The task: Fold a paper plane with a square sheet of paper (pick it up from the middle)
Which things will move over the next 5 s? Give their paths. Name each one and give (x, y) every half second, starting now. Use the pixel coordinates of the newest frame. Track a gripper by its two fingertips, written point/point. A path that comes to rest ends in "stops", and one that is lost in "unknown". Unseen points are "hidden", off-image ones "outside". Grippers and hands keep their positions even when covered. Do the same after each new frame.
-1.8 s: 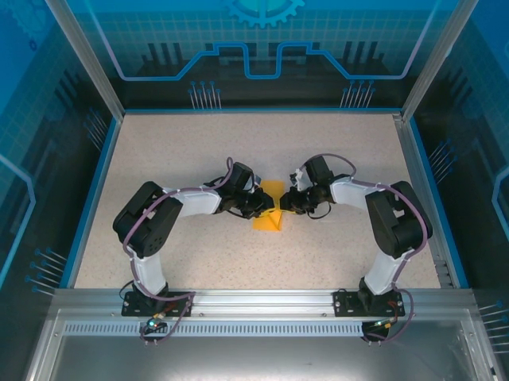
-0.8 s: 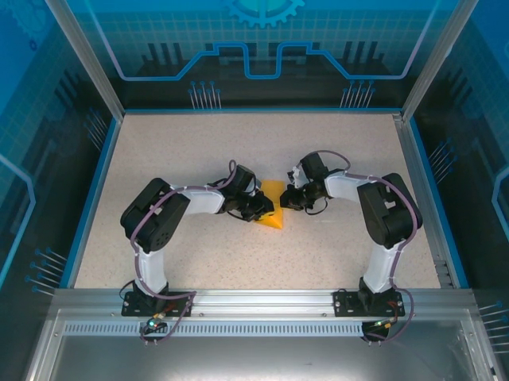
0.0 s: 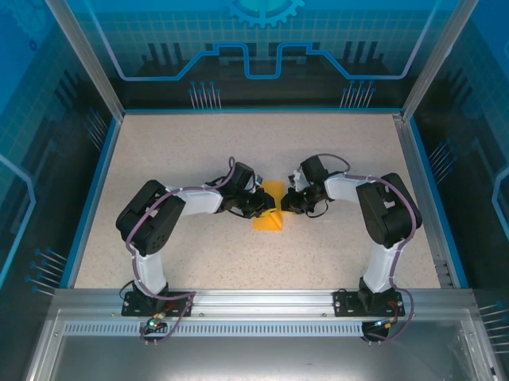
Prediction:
robot's right gripper: (281, 210)/(282, 210) (281, 210)/(282, 210) (280, 208)/(281, 208) (280, 208)/(281, 208) (280, 208)/(281, 208) (280, 210)/(281, 210) (280, 210)/(281, 210) (281, 210)/(282, 210) (282, 203)/(286, 204) (275, 226)/(278, 226) (279, 227)/(281, 228)

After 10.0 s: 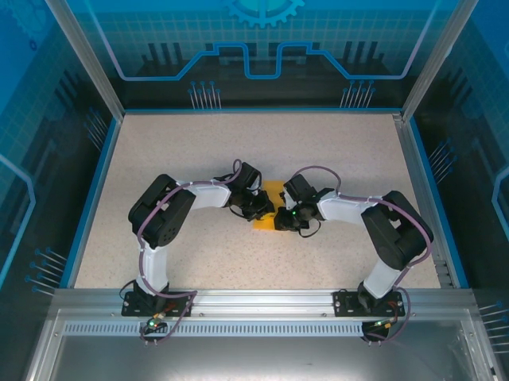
robot's left gripper: (271, 215)/(273, 214) (271, 215)/(272, 213) (262, 205)/(264, 204) (255, 198)/(257, 197) (266, 198)/(268, 197) (266, 206)/(268, 205) stops
robot's right gripper: (277, 227)/(280, 227) (277, 228)/(280, 228) (278, 228)/(281, 228) (278, 228)/(281, 228) (278, 228)/(281, 228) (278, 228)/(281, 228) (276, 225)/(280, 226) (267, 216)/(270, 216) (270, 219)/(273, 219) (271, 220)/(274, 220) (276, 225)/(277, 224)

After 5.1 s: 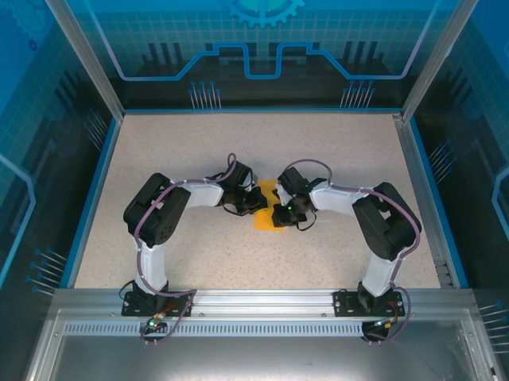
robot's left gripper: (265, 209)/(266, 208) (265, 209)/(266, 208) (265, 209)/(266, 208) (265, 209)/(266, 208) (265, 209)/(266, 208) (265, 208)/(267, 207) (271, 206)/(273, 205) (273, 215)/(273, 215) (272, 218)/(273, 218) (271, 216)/(271, 216) (263, 209)/(264, 209)
robot's right gripper: (276, 225)/(278, 225) (285, 228)/(287, 228) (271, 218)/(273, 218) (276, 224)/(278, 224) (285, 232)/(287, 232) (276, 224)/(277, 224) stops

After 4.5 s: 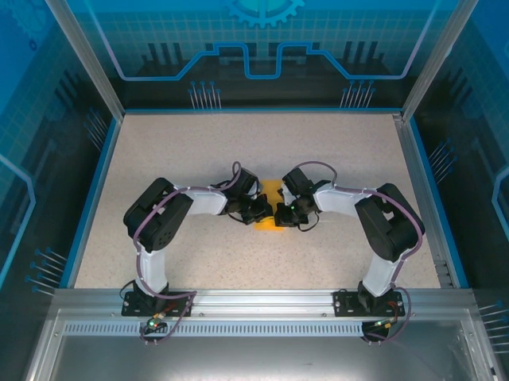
orange sheet of paper: (270, 205) (270, 205) (270, 205) (270, 205) (270, 205) (271, 204) (271, 204) (265, 200) (251, 187) (237, 174) (234, 173)
robot's left gripper: (271, 216)/(271, 216) (263, 209)/(264, 209) (251, 198)/(252, 197) (246, 193)/(254, 188) (249, 205)/(258, 198) (255, 208)/(264, 202) (262, 211)/(269, 206) (266, 207)/(271, 203) (267, 206)/(267, 205) (252, 175)/(252, 175) (234, 178)/(235, 179)
robot's right gripper: (278, 225)/(280, 225) (278, 226)/(280, 226) (278, 224)/(280, 225) (277, 199)/(290, 200) (279, 208)/(286, 208) (281, 206)/(282, 206) (283, 208)/(284, 208) (282, 208)/(285, 208) (287, 193)/(300, 196) (302, 186)/(322, 192) (314, 193)/(335, 201)

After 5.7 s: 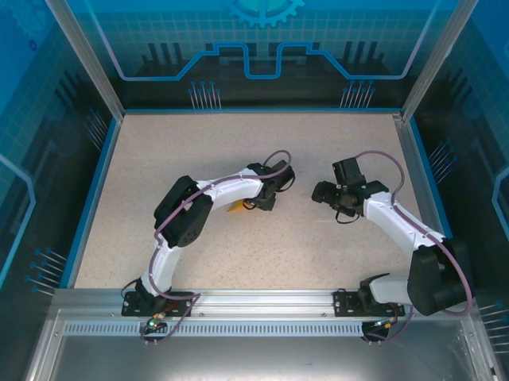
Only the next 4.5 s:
orange sheet of paper: (255, 198) (255, 199) (256, 202) (260, 206) (264, 205) (266, 204) (266, 204) (268, 208) stops
robot's left gripper: (252, 200)/(260, 203) (253, 184)/(267, 182) (223, 202)/(236, 197) (223, 203)/(235, 197) (231, 204)/(242, 198) (251, 204)/(257, 201) (251, 204)/(257, 201) (257, 201)/(263, 198) (261, 211)/(266, 209) (261, 212)/(266, 209)
robot's right gripper: (319, 196)/(340, 205) (298, 182)/(318, 188) (245, 191)/(262, 193) (247, 203)/(262, 200) (258, 204)/(271, 197) (270, 217)/(287, 222) (266, 219)/(275, 224) (275, 228)/(275, 228) (279, 230)/(281, 231) (270, 217)/(271, 218)

